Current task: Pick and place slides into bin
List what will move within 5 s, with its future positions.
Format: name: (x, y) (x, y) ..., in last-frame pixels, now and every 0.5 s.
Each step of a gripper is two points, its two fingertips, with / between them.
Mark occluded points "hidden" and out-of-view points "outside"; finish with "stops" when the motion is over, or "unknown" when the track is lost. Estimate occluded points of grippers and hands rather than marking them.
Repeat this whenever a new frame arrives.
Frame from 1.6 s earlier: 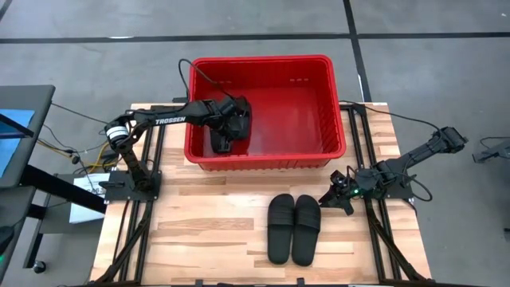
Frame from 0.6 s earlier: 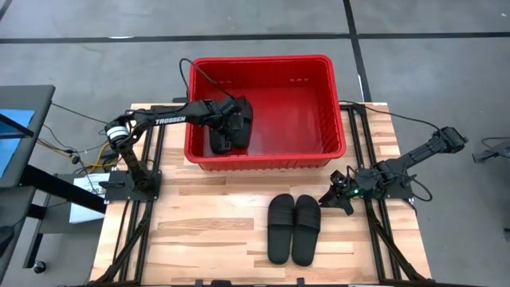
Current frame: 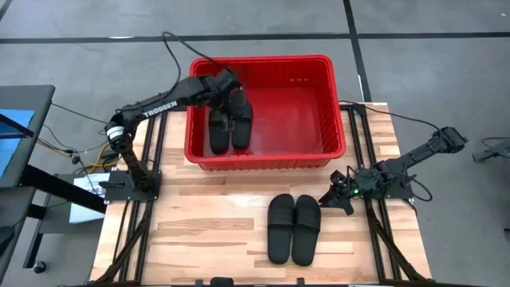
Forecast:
robot's left gripper: (240, 109)/(240, 115) (247, 102)/(247, 109) (262, 127)/(261, 133) (261, 159)/(261, 166) (231, 172)/(230, 179) (206, 190)/(204, 196) (177, 182)/(175, 187) (181, 186)/(179, 191) (189, 176)/(188, 181) (189, 177)/(188, 181) (183, 202)/(180, 205)
robot's right gripper: (320, 206)/(319, 202) (320, 206)/(319, 202) (320, 206)/(319, 202) (320, 206)/(319, 202) (320, 206)/(319, 202) (320, 206)/(319, 202) (320, 206)/(319, 202) (320, 206)/(319, 202) (320, 205)/(319, 202) (315, 196)/(315, 193) (327, 183)/(323, 179)

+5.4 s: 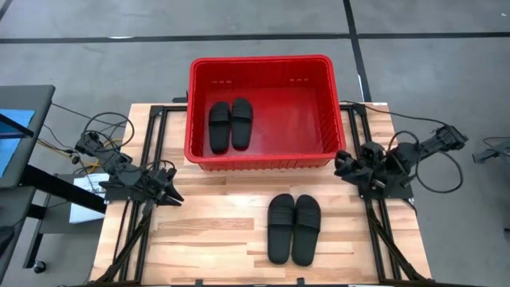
robot's right gripper: (340, 179)/(334, 175) (339, 185)/(332, 179) (319, 212)/(315, 206) (307, 236)/(306, 230) (293, 250)/(293, 245) (289, 270)/(290, 258) (299, 268)/(300, 255) (306, 270)/(307, 259) (304, 270)/(305, 259) (299, 261)/(300, 254) (298, 262)/(300, 256)

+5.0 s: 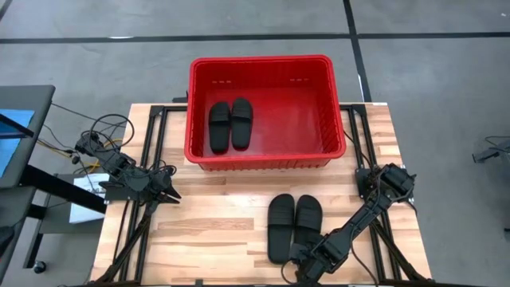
black slide sandal: (307, 230) (310, 226) (313, 222) (320, 241) (306, 264) (296, 234) (287, 192) (288, 151) (292, 140) (295, 147) (311, 149)
robot's right gripper: (298, 262)/(300, 256) (299, 260)/(299, 260) (302, 248)/(302, 248) (313, 270)/(313, 270) (305, 282)/(305, 282) (304, 261)/(304, 261) (299, 218)/(299, 218) (296, 164)/(296, 164) (298, 120)/(298, 120) (300, 94)/(300, 94) (301, 101)/(301, 101)

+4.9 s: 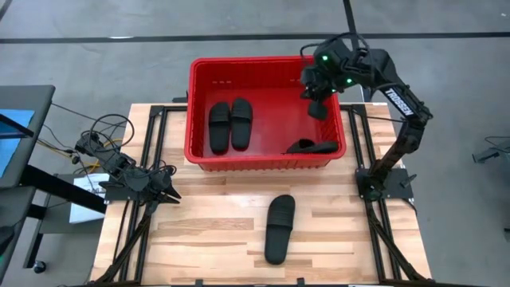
robot's right gripper: (300, 98)/(300, 98) (304, 107)/(304, 107) (307, 114)/(308, 107) (314, 138)/(315, 129) (327, 162)/(327, 153) (326, 153)/(327, 141) (328, 155)/(329, 142) (330, 152)/(331, 139) (331, 151)/(331, 137) (330, 153)/(329, 139) (328, 150)/(328, 142)

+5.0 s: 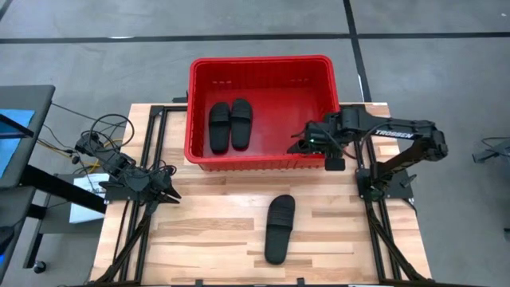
black slide sandal: (312, 149) (310, 133) (308, 116) (307, 109) (302, 106) (298, 107) (298, 107) (299, 110) (300, 114) stops
robot's right gripper: (328, 150)/(328, 142) (328, 146)/(328, 143) (326, 126)/(327, 123) (323, 115)/(324, 113) (316, 112)/(317, 109) (307, 108)/(308, 105) (308, 108)/(308, 105) (312, 113)/(313, 110) (312, 119)/(312, 117) (311, 121)/(312, 117) (310, 124)/(311, 119)

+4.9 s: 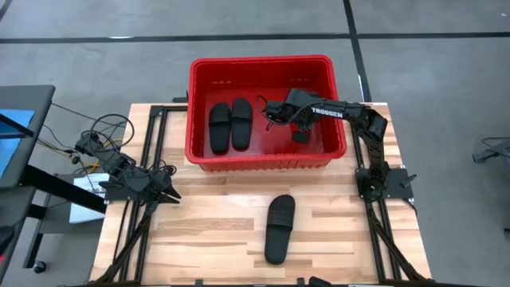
robot's right gripper: (310, 123)/(311, 118) (310, 126)/(312, 116) (310, 126)/(312, 115) (310, 127)/(311, 116) (301, 124)/(303, 112) (297, 112)/(300, 99) (305, 137)/(307, 124) (299, 187)/(297, 172) (292, 207)/(291, 191) (289, 227)/(289, 212) (284, 224)/(285, 210)

